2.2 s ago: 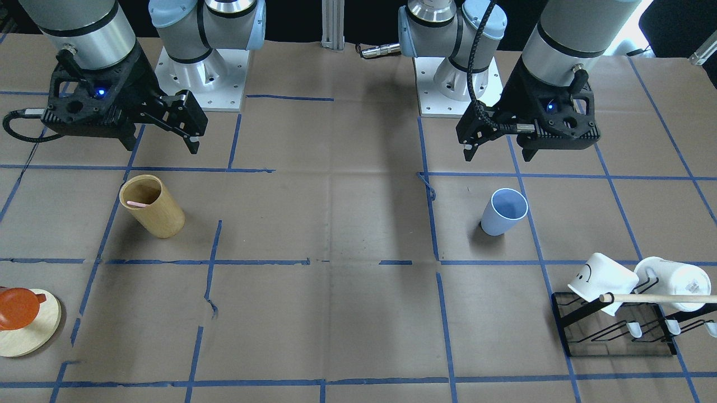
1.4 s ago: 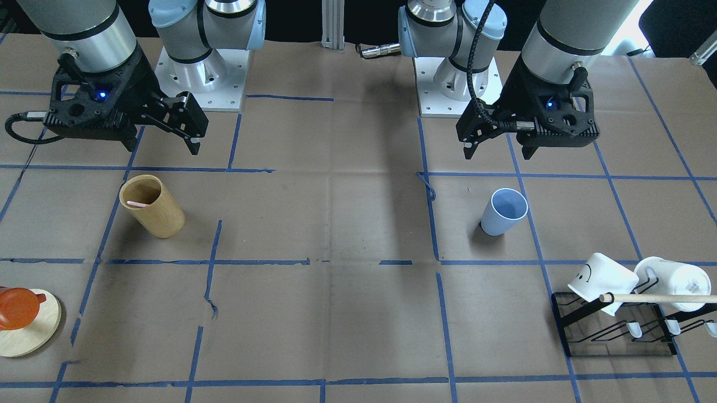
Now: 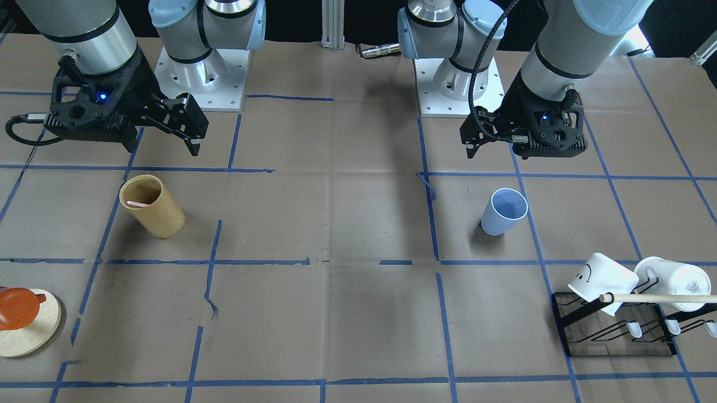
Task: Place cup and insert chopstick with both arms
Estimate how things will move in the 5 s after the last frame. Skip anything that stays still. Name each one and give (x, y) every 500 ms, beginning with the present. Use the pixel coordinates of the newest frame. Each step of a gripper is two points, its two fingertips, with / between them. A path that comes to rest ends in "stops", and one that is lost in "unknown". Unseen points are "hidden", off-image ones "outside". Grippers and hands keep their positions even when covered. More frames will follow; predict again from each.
light blue cup: (504, 212) (504, 212) (504, 212) (502, 212) (493, 215) (437, 229) (375, 245) (340, 252) (333, 249) (326, 247) (324, 246)
robot's left gripper: (520, 156)/(471, 155) (522, 187)/(478, 185) (503, 212)/(465, 211) (491, 212)/(466, 211) (479, 211)/(476, 211) (452, 220)/(450, 220) (365, 243)/(363, 243) (316, 245)/(314, 245) (317, 239)/(306, 240) (337, 231)/(297, 233) (380, 201)/(330, 201)
robot's right gripper: (194, 151)/(137, 148) (183, 153)/(124, 152) (131, 154)/(71, 155) (109, 156)/(50, 159) (110, 168)/(53, 173) (129, 176)/(75, 181) (144, 183)/(93, 189) (145, 192)/(93, 198) (154, 197)/(106, 203) (141, 205)/(122, 208) (131, 207)/(126, 208)

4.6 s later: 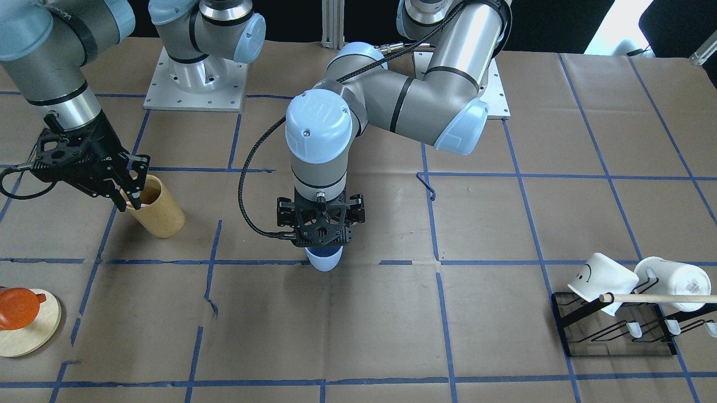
pink chopstick: (148, 207) (142, 205) (137, 203) (157, 171) (191, 154) (262, 191) hidden hidden hidden hidden hidden
robot's left gripper: (343, 228)/(299, 230) (400, 188)/(348, 187) (480, 164)/(424, 160) (495, 152)/(440, 148) (496, 146)/(442, 143) (504, 149)/(450, 146) stops
robot's right gripper: (139, 206)/(123, 208) (128, 207)/(125, 208) (109, 202)/(106, 202) (91, 163)/(87, 163) (167, 153)/(163, 153) (247, 197)/(243, 197) (299, 234)/(295, 234) (308, 251)/(305, 250) (308, 256)/(304, 255) (321, 258)/(294, 255) (316, 253)/(261, 248)

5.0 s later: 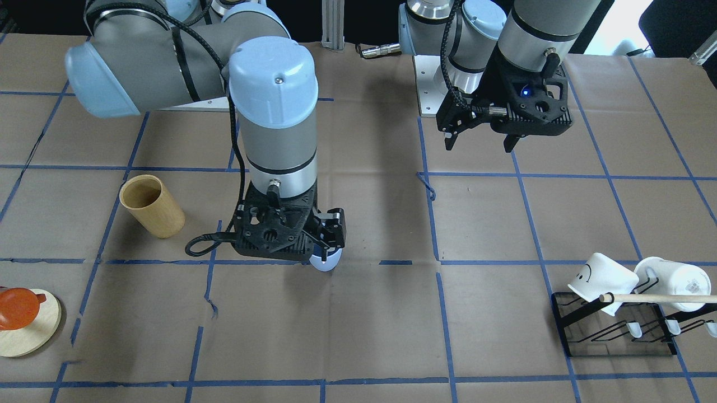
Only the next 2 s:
robot's right gripper: (319, 255)/(265, 249) (237, 206)/(175, 201) (189, 156)/(128, 151) (191, 146)/(131, 141) (193, 145)/(133, 141)

